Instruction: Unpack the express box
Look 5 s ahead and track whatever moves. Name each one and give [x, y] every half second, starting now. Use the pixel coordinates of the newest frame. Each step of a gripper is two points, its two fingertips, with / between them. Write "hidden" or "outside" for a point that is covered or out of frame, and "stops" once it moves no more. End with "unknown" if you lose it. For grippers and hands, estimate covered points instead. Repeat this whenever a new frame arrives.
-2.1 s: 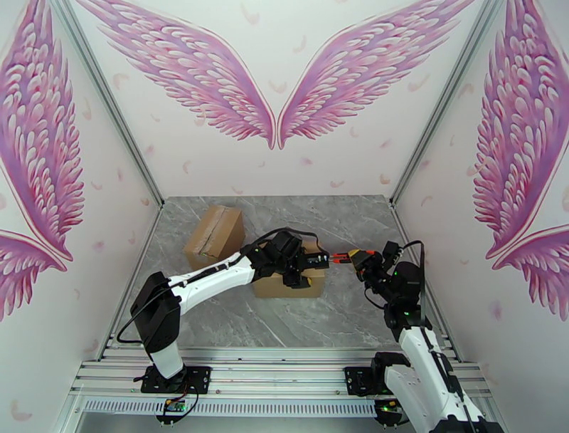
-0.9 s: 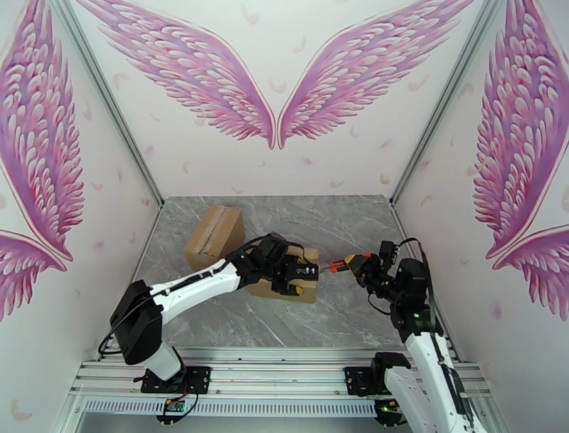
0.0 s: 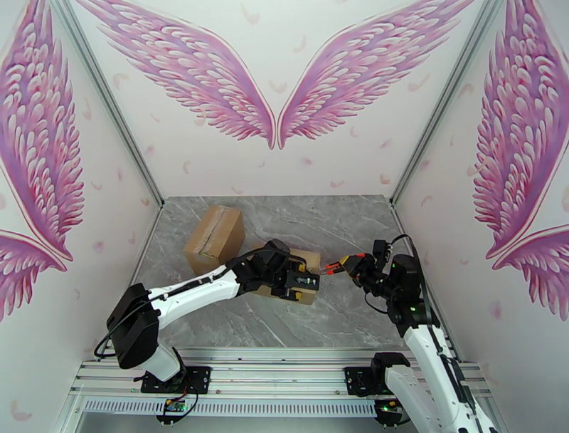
brown cardboard box: [285, 274] [285, 271] [287, 270] [286, 266] [278, 259] stops
red and black utility knife: [342, 265] [342, 264] [343, 263] [344, 265] [348, 270] [349, 257] [351, 251] [356, 261] [359, 266] stops
left gripper: [303, 267]/[300, 296] [304, 266]/[301, 295] [304, 265]/[301, 294] [300, 261]/[299, 288] [295, 253]/[295, 278] [301, 257]/[300, 287] [291, 242]/[297, 275] [267, 223]/[279, 248] [254, 215]/[267, 233] [253, 213]/[267, 227] [251, 220]/[263, 233]
right gripper: [341, 260]/[345, 268] [342, 259]/[345, 267] [342, 258]/[345, 266] [343, 260]/[346, 268] [347, 264]/[350, 273] [349, 252]/[351, 261] [351, 248]/[354, 256] [355, 257]/[358, 265] [362, 262]/[365, 270] [369, 260]/[374, 269] [347, 256]/[352, 264]

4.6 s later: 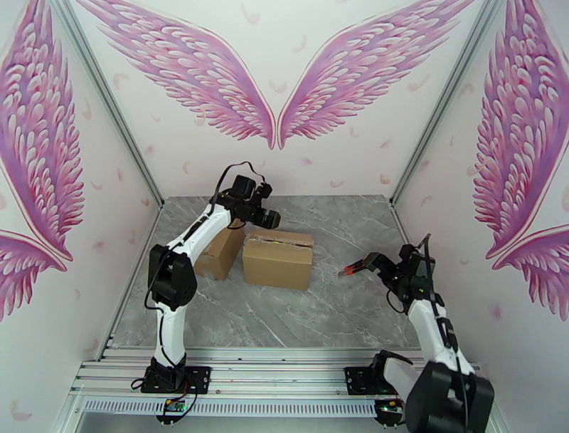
brown cardboard box: [278, 259] [275, 261] [273, 263] [274, 265] [275, 266] [273, 264] [268, 262] stops
left gripper: [252, 212]/[267, 226] [250, 223]/[262, 235] [248, 233]/[258, 244] [262, 236]/[270, 243] [268, 237]/[274, 242] [270, 238]/[275, 242] [270, 241]/[273, 244] [264, 235]/[268, 239] [264, 236]/[268, 239] [265, 239]/[269, 242] [267, 241]/[270, 244]
right gripper: [371, 259]/[375, 269] [342, 255]/[346, 263] [313, 251]/[318, 256] [310, 249]/[316, 253] [310, 247]/[316, 252] [297, 245]/[304, 248] [289, 243]/[296, 246] [286, 241]/[292, 244] stops

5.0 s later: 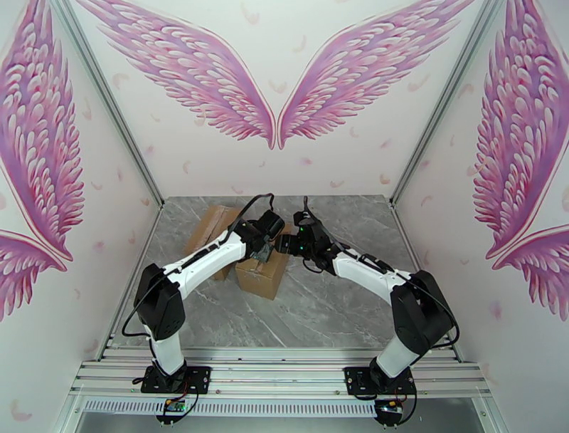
brown cardboard box: [265, 259] [262, 259] [261, 255] [265, 245] [270, 236] [273, 228] [269, 223] [269, 221] [277, 223] [285, 225] [292, 227]
plush doll with striped shirt and orange shorts: hidden hidden hidden hidden hidden [272, 223] [267, 220] [269, 218] [276, 220] [282, 221] [288, 222]
left gripper: [267, 241]/[270, 244] [265, 239]/[269, 242] [263, 235]/[267, 239] [260, 229]/[264, 232] [258, 222]/[261, 225] [255, 217]/[258, 220] [249, 213]/[252, 215] [246, 213]/[250, 215] [254, 214]/[258, 216] [262, 216]/[265, 218] [269, 217]/[272, 219]
right gripper: [284, 241]/[291, 244] [281, 239]/[287, 243] [279, 237]/[285, 240] [282, 233]/[287, 235] [284, 228]/[289, 229] [285, 221]/[291, 222] [283, 216]/[288, 217] [310, 219]/[316, 220] [314, 222]/[322, 223] [312, 222]/[321, 224] [309, 221]/[320, 224]

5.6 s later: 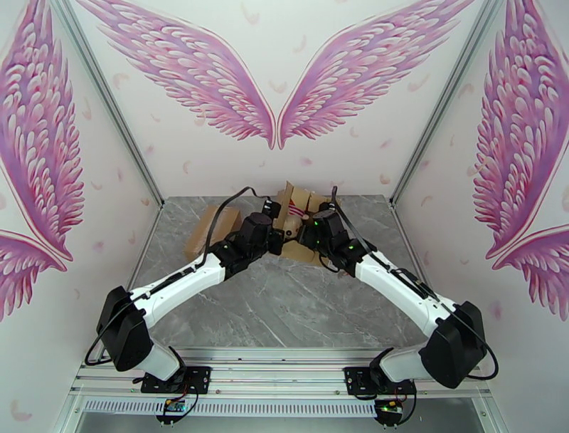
brown cardboard box: [300, 230] [316, 238] [320, 241] [317, 239] [314, 236] [302, 233] [294, 230] [294, 228] [300, 224] [311, 223] [313, 224]
plush doll with striped shirt and orange shorts: [295, 223] hidden hidden [310, 232] [308, 228] [297, 231] [297, 229] [317, 207] [350, 209] [347, 226] [347, 231]
left gripper: [277, 219]/[281, 221] [289, 228]/[293, 230] [293, 232]/[297, 233] [290, 229]/[293, 231] [286, 225]/[290, 227] [276, 223]/[279, 225] [269, 220]/[272, 222] [271, 216]/[274, 218] [278, 209]/[282, 211] [290, 206]/[294, 208] [290, 206]/[298, 210]
right gripper: [306, 220]/[318, 225] [303, 225]/[317, 230] [307, 230]/[321, 235] [304, 236]/[317, 240] [302, 236]/[314, 240] [295, 241]/[306, 244] [298, 241]/[309, 242] [313, 222]/[323, 224] [344, 219]/[353, 221] [343, 225]/[352, 226] [345, 224]/[357, 225]

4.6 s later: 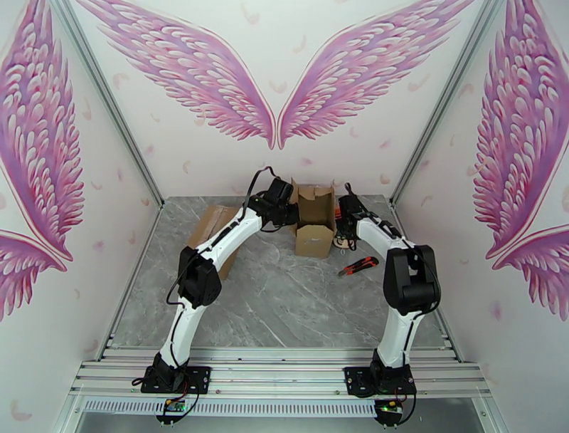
brown cardboard box: [214, 242] [214, 242] [214, 242] [214, 242] [218, 243] [238, 246] [246, 248] [247, 248] [251, 254] [255, 261] [260, 266]
left gripper: [293, 206]/[296, 208] [290, 206]/[299, 211] [251, 199]/[263, 210] [181, 223]/[194, 231] [192, 237]/[201, 244] [214, 244]/[220, 252] [212, 218]/[218, 226] [214, 209]/[220, 217] [217, 227]/[224, 235] [218, 238]/[224, 247] [221, 247]/[227, 256]
right gripper: [341, 226]/[350, 227] [346, 224]/[359, 225] [354, 216]/[367, 217] [300, 238]/[312, 240] [259, 239]/[269, 242] [275, 230]/[284, 233] [277, 240]/[286, 243] [273, 257]/[281, 258] [280, 262]/[287, 263] [302, 262]/[309, 265] [330, 261]/[336, 268]

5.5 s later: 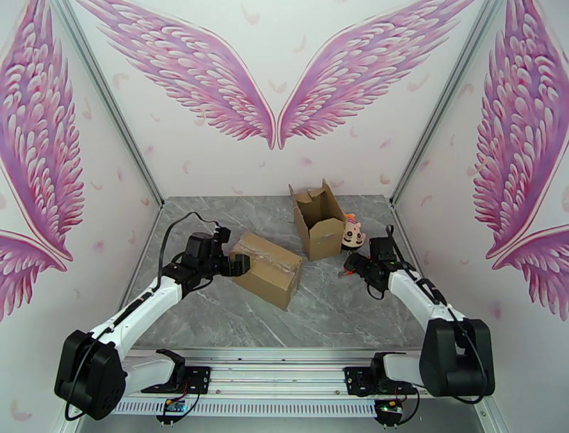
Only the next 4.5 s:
red and black utility knife: [358, 266] [358, 266] [358, 265] [357, 265] [358, 266] [359, 270] [363, 264] [360, 247] [354, 236] [351, 228]
left gripper: [224, 255]/[230, 264] [221, 253]/[227, 262] [220, 252]/[227, 261] [219, 252]/[225, 261] [218, 251]/[224, 260] [219, 251]/[225, 261] [236, 244]/[246, 256] [287, 241]/[302, 257] [314, 244]/[330, 260] [320, 245]/[337, 258]
right gripper: [357, 259]/[364, 270] [355, 260]/[361, 269] [355, 260]/[361, 268] [355, 261]/[360, 268] [355, 263]/[361, 269] [357, 267]/[363, 272] [360, 261]/[366, 266] [356, 246]/[363, 251] [349, 237]/[355, 242] [344, 229]/[351, 235]

